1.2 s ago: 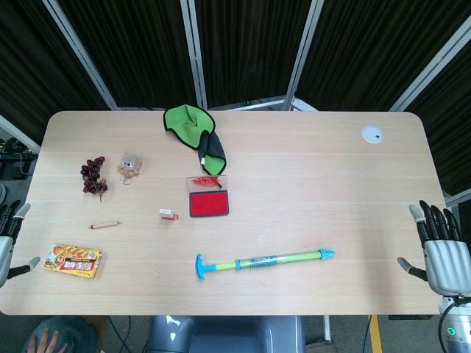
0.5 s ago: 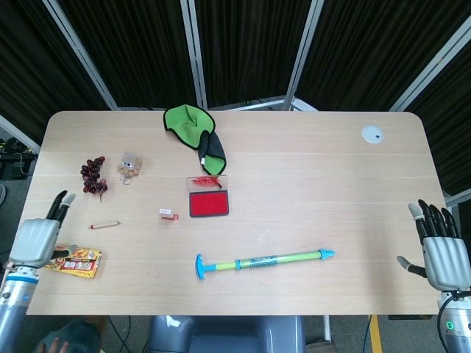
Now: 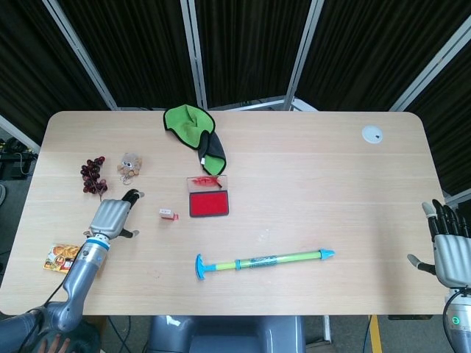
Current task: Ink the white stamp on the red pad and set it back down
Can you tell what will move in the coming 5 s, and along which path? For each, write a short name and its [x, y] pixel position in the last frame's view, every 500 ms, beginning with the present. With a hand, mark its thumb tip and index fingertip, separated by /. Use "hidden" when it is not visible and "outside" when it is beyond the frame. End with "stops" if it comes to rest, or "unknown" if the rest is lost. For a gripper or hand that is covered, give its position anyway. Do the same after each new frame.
small white stamp: [167, 214] [167, 214] [167, 214] [167, 214] [167, 214] [168, 214] [177, 206] [195, 203] [201, 205] [202, 205] [192, 203]
left robot hand: [138, 232]/[143, 194] [155, 222]/[160, 197] [163, 219]/[167, 201] [166, 218]/[169, 204] [167, 219]/[170, 206] [169, 218]/[170, 207] [178, 211]/[178, 200] [196, 207]/[196, 197] [202, 209]/[202, 198] [202, 210]/[202, 199] [193, 208]/[193, 197]
right robot hand: [409, 256]/[424, 204] [411, 256]/[426, 204] [410, 256]/[425, 204] [412, 255]/[428, 203] [413, 254]/[429, 203] [413, 254]/[430, 203] [415, 254]/[432, 203] [419, 253]/[438, 202] [424, 253]/[445, 201] stops
human hand: [69, 339]/[59, 335] [69, 347]/[62, 334] [68, 344]/[61, 332] [72, 347]/[64, 337] [75, 348]/[66, 343] [76, 350]/[65, 347] [80, 351]/[72, 345] [75, 348]/[69, 335] [68, 340]/[61, 328] [71, 340]/[63, 332] [78, 345]/[68, 340]

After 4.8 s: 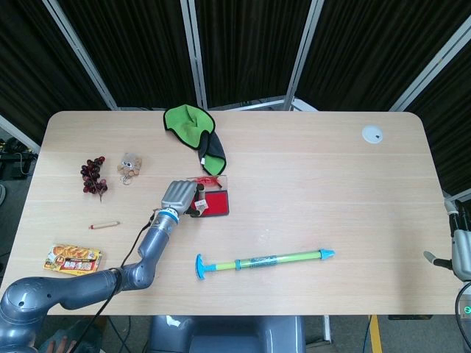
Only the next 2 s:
small white stamp: [202, 205] [178, 201] [166, 208] stops
left robot hand: [202, 210]/[202, 199] [179, 204]/[178, 194] [169, 210]/[166, 201] [170, 216]/[174, 192] [160, 207]/[163, 170]
human hand: [75, 341]/[66, 337] [82, 350]/[73, 345] [79, 347]/[70, 341] [73, 344]/[66, 333] [67, 340]/[59, 328]

